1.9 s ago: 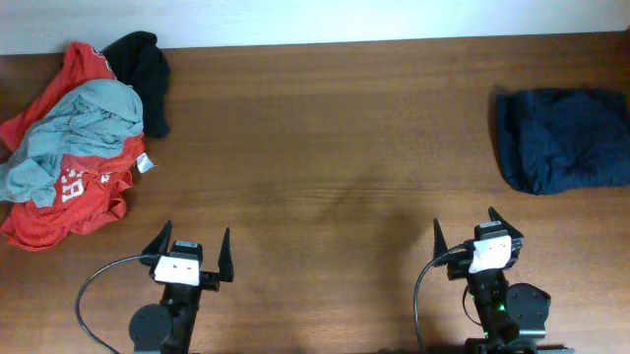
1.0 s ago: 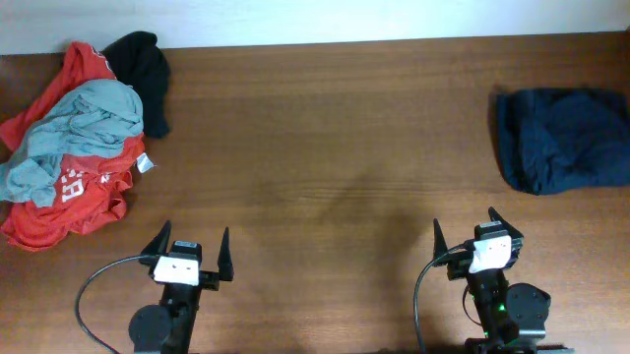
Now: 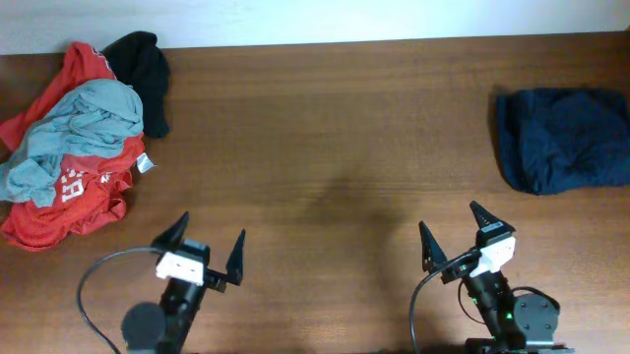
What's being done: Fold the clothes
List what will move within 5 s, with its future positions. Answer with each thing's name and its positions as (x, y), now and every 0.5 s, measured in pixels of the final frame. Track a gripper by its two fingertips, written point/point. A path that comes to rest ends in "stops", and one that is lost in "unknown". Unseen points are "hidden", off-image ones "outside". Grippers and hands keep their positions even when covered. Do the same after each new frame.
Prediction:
light blue t-shirt: (73, 135) (73, 135) (73, 135) (73, 135) (73, 135) (73, 135) (73, 135) (73, 135) (65, 114) (95, 94) (126, 75)
robot's left gripper: (185, 213)/(238, 227) (206, 150)/(252, 169) (236, 152)/(270, 161) (131, 115)/(181, 105) (87, 156)/(118, 138) (88, 161)/(104, 148) (97, 147)/(111, 134) (110, 148)/(110, 148) (63, 78)/(63, 78) outside outside
robot's right gripper: (423, 223)/(472, 203) (423, 181)/(468, 166) (405, 145)/(440, 141) (356, 141)/(401, 129) (341, 153)/(385, 143) (342, 156)/(387, 146) (342, 157)/(386, 147) (341, 158)/(385, 148) (337, 156)/(379, 147) (338, 139)/(382, 129) (441, 105)/(492, 112)

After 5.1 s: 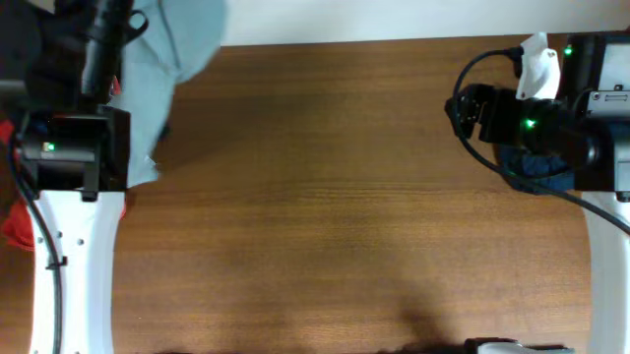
light blue t-shirt: (154, 73) (285, 104) (287, 118) (273, 124) (271, 122) (270, 122) (267, 124) (262, 127) (259, 129) (252, 134) (286, 152)
robot's left gripper: outside outside outside outside outside outside outside outside outside (165, 3)/(165, 3) (90, 37)/(98, 34)
robot's right gripper: (447, 105)/(497, 114) (447, 112)/(497, 120) (437, 122)/(487, 128) (386, 162)/(427, 154) (355, 200)/(392, 190) (352, 195)/(392, 186) (327, 178)/(358, 182) (331, 192)/(354, 201) (329, 192)/(345, 197) (350, 191)/(351, 192) (419, 113)/(419, 113)

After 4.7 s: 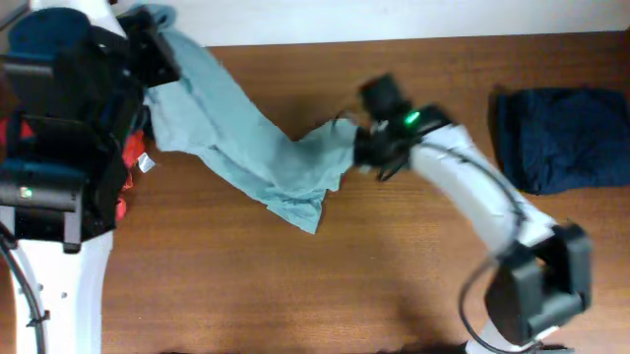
light blue t-shirt: (248, 136) (311, 163) (337, 174) (341, 173) (362, 165) (356, 134) (350, 131) stops
robot's left gripper: (133, 19)/(133, 19) (76, 41)/(88, 35) (160, 119)/(171, 117) (231, 171)/(235, 172) (253, 186)/(257, 187) (267, 179)/(270, 181) (278, 184)/(281, 186) (321, 202)/(328, 210) (322, 198)/(336, 211) (318, 203)/(322, 207) (291, 155)/(291, 155)
robot's right gripper: (372, 152)/(373, 152) (433, 114)/(434, 114) (441, 107)/(442, 107) (448, 101)/(450, 101) (457, 64)/(458, 64) outside outside (448, 7)/(448, 7) (447, 13)/(447, 13) (448, 17)/(449, 17) (460, 39)/(461, 39)

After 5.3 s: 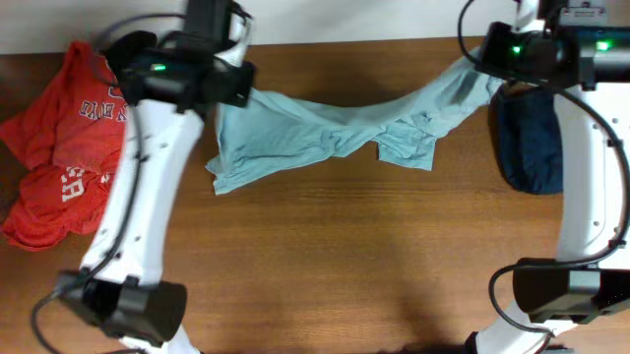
light blue t-shirt: (346, 126) (331, 121) (318, 136) (305, 150) (315, 187) (323, 199) (327, 173) (327, 173) (327, 172) (328, 171) (325, 166)
robot's left gripper: (224, 76)/(224, 76) (170, 60)/(170, 60) (150, 44)/(150, 44) (93, 61)/(93, 61) (70, 79)/(70, 79) (145, 60)/(145, 60) (189, 79)/(189, 79) stops
robot's right gripper: (487, 57)/(487, 57) (512, 79)/(512, 79) (508, 97)/(508, 97) (553, 138)/(553, 139) (568, 158)/(571, 158) (514, 99)/(515, 99) (437, 94)/(438, 95) (414, 64)/(450, 73) (432, 92)/(466, 99) (445, 110)/(467, 114) (453, 108)/(463, 110)

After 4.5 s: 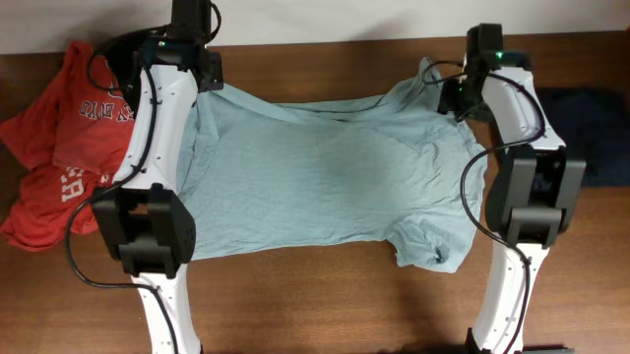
light blue t-shirt: (328, 171) (325, 166) (322, 161) (319, 155) (321, 135) (293, 193) (262, 249) (278, 238) (305, 212) (327, 190) (328, 186)
robot's left gripper: (192, 78)/(192, 78) (193, 79)/(193, 79) (194, 79)/(194, 79) (169, 42)/(169, 42) (91, 15)/(91, 15) outside outside (2, 106)/(2, 106) (96, 72)/(96, 72) (161, 40)/(161, 40) (197, 55)/(197, 55)
robot's right gripper: (445, 110)/(467, 114) (453, 108)/(463, 110) (456, 122)/(456, 122) (497, 66)/(498, 66) (567, 62)/(567, 62) outside outside outside (596, 99)/(596, 99) (489, 47)/(490, 47) (447, 44)/(448, 44)

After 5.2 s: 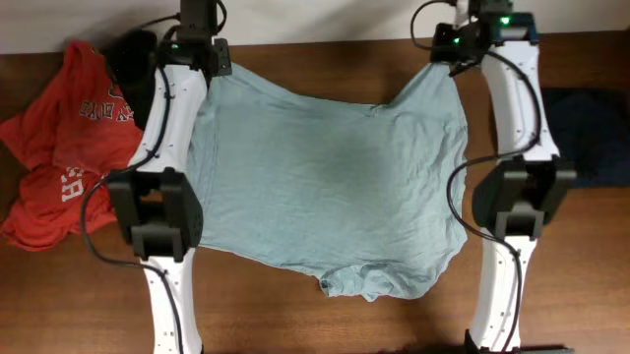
robot's left gripper: (203, 60)/(203, 60) (210, 60)/(210, 60) (201, 48)/(208, 47) (168, 63)/(204, 55) (189, 83)/(209, 80) (192, 85)/(212, 81) (192, 84)/(212, 81) (192, 84)/(212, 81) (192, 84)/(212, 81) (192, 84)/(212, 81) (187, 84)/(217, 78)
robot's right gripper: (439, 53)/(439, 53) (435, 39)/(436, 39) (431, 32)/(443, 33) (407, 67)/(445, 73) (406, 88)/(425, 94) (406, 96)/(425, 103) (415, 95)/(426, 99) (417, 98)/(424, 101) (417, 97)/(423, 99) (412, 56)/(412, 56) (361, 16)/(397, 29)

